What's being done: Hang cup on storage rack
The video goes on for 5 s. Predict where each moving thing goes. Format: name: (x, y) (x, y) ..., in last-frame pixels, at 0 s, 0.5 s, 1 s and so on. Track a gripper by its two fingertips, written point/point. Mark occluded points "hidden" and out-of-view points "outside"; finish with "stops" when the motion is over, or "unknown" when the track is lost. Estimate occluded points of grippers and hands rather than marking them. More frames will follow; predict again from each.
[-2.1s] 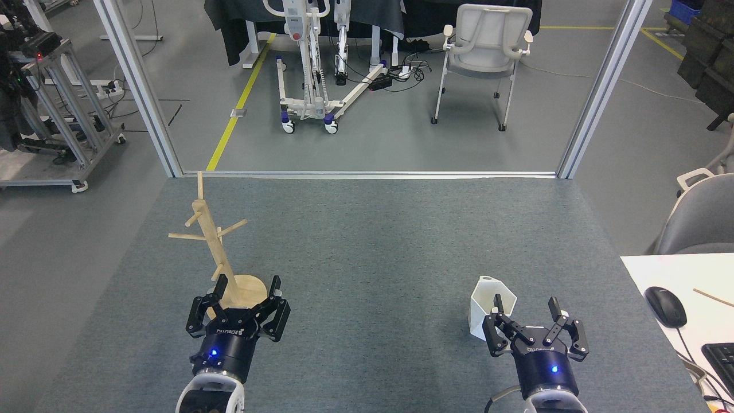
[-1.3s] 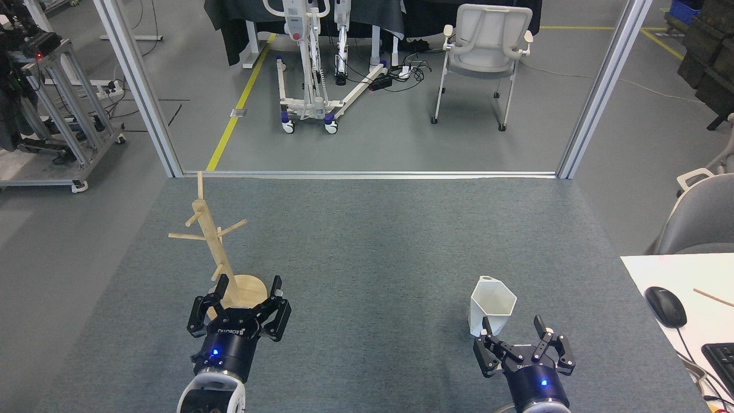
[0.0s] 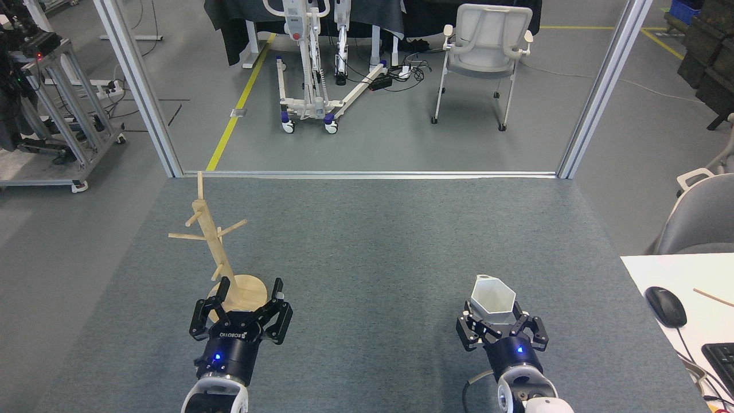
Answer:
white hexagonal cup: (491, 306) (488, 302) (486, 297) (455, 260) (396, 215) (369, 217) (346, 226) (339, 227) (338, 234) (333, 232) (331, 235)
robot's left gripper: (229, 277)/(278, 278) (232, 280)/(280, 282) (233, 283)/(280, 285) (244, 279)/(291, 284) (289, 288)/(332, 302) (320, 278)/(365, 285) (336, 263)/(383, 268) (330, 252)/(377, 255) (312, 239)/(359, 239) (318, 236)/(347, 236) (326, 239)/(338, 239)
robot's right gripper: (514, 305)/(471, 305) (511, 289)/(472, 289) (493, 278)/(481, 279) (456, 244)/(453, 244) (402, 193)/(398, 193) (371, 203)/(369, 203) (350, 211)/(347, 211) (343, 213)/(338, 213) (346, 221)/(339, 221) (351, 223)/(332, 224) (368, 229)/(314, 233)

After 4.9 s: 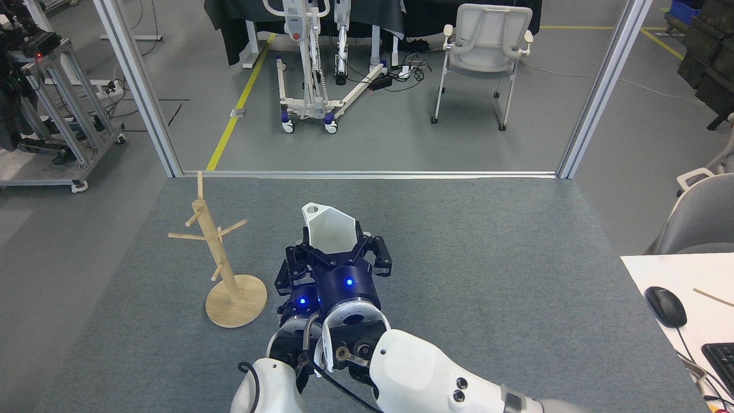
white hexagonal cup: (331, 235) (328, 236) (317, 233) (319, 237) (281, 283) (241, 300) (187, 292) (170, 287) (163, 279) (159, 270) (162, 269)
robot's left gripper: (325, 239)/(339, 239) (328, 241)/(331, 241) (333, 245)/(333, 245) (337, 246)/(337, 246) (303, 285)/(303, 285) (261, 300)/(261, 300) (208, 293)/(208, 293) (203, 290)/(203, 290) (186, 284)/(186, 284) (180, 276)/(180, 276) (181, 277)/(181, 277)
robot's right gripper: (368, 230)/(315, 234) (368, 224)/(313, 230) (353, 186)/(290, 197) (396, 151)/(331, 155) (520, 176)/(468, 176) (583, 279)/(534, 276) (587, 294)/(538, 292) (582, 295)/(533, 294) (578, 295)/(530, 295) stops

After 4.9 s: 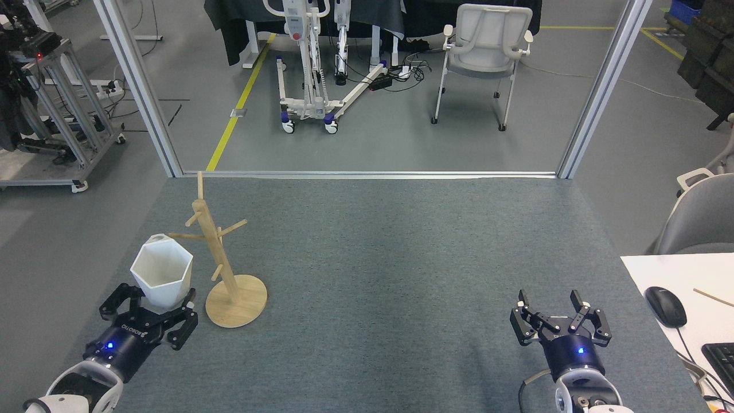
white hexagonal cup: (163, 271) (157, 261) (163, 259) (169, 256) (170, 258) (171, 262) (180, 260) (189, 263) stops
robot's left gripper: (183, 279)/(183, 279) (177, 268)/(177, 268) (180, 268)/(180, 268) (186, 265)/(186, 265) (186, 268)/(186, 268) (185, 269)/(185, 269) (166, 262)/(207, 282) (169, 265)/(210, 284) (130, 302)/(179, 304) (187, 295)/(235, 296) (279, 260)/(326, 265)
robot's right gripper: (574, 295)/(526, 295) (571, 296)/(524, 296) (569, 296)/(522, 296) (569, 296)/(522, 296) (569, 295)/(522, 295) (568, 295)/(521, 295) (568, 295)/(521, 295) (569, 295)/(522, 295) (564, 263)/(514, 264) (585, 265)/(531, 268) (591, 270)/(539, 267)

